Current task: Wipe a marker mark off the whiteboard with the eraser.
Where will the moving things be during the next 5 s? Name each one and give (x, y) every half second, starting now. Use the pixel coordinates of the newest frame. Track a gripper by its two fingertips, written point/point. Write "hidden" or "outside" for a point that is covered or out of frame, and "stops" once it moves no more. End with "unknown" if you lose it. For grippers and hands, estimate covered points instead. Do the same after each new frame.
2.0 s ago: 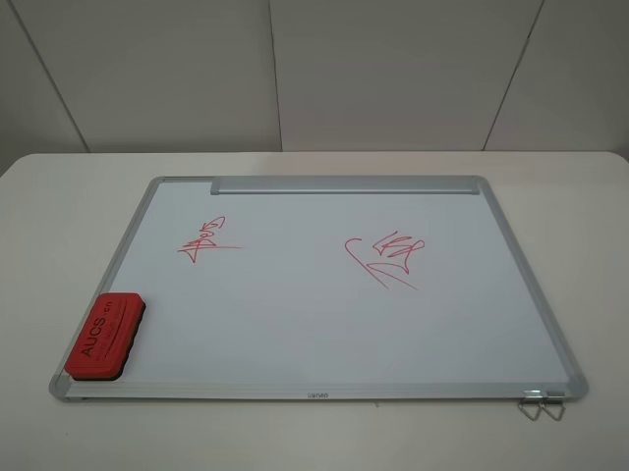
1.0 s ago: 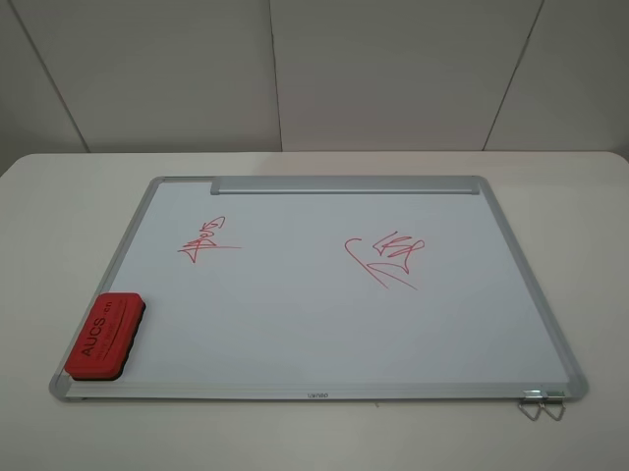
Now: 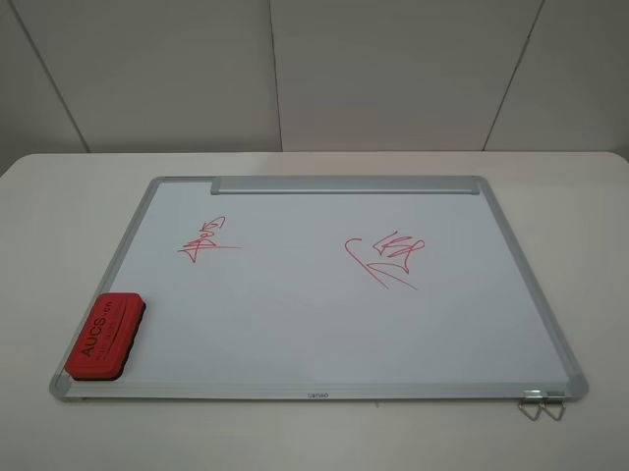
red whiteboard eraser: (105, 337) (105, 337) (105, 337) (105, 337) (105, 337) (105, 337) (105, 337) (106, 337) (108, 339) (105, 281) (133, 205)
black robot gripper: outside outside (10, 280)/(89, 279) (45, 308)/(119, 309) (67, 327)/(138, 329) (68, 328)/(140, 331) (73, 334)/(146, 336) (76, 336)/(145, 338) (79, 335)/(140, 338) (78, 275)/(138, 281) (108, 195)/(160, 206)

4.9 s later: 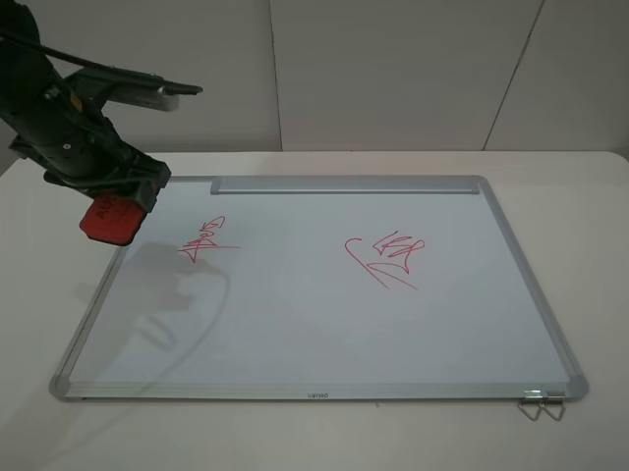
red whiteboard eraser: (121, 209) (170, 194) (182, 219) (190, 225) (237, 241) (212, 242) (173, 241) (184, 244) (218, 249) (203, 242) (195, 237)
black robot gripper: (94, 198)/(150, 209) (152, 185)/(191, 199) (163, 210)/(201, 225) (171, 216)/(209, 230) (220, 229)/(256, 248) (195, 231)/(231, 249) (155, 230)/(193, 247) (167, 232)/(204, 250) (201, 237)/(237, 255) (185, 233)/(223, 248) (177, 229)/(216, 243)

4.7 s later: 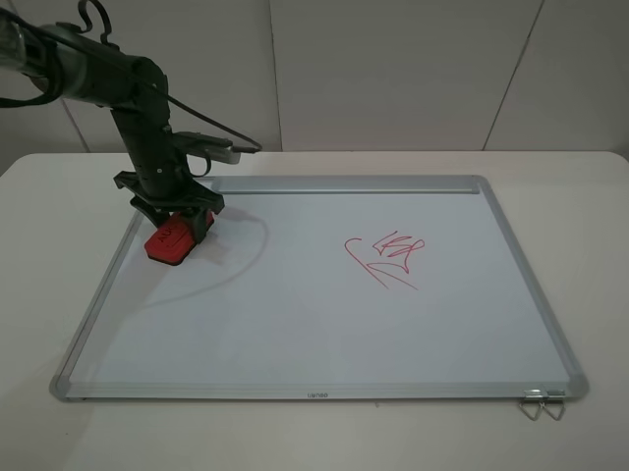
red whiteboard eraser: (180, 234) (207, 239) (235, 245) (175, 217) (125, 285) (104, 314) (100, 327) (105, 332) (110, 331) stops
black robot gripper: (161, 228)/(200, 239) (190, 231)/(228, 246) (218, 234)/(255, 252) (151, 210)/(202, 224) (98, 280)/(157, 285) (77, 312)/(136, 314) (72, 324)/(132, 326) (76, 327)/(135, 327) (77, 310)/(139, 309) (45, 256)/(103, 254) (0, 210)/(44, 201)

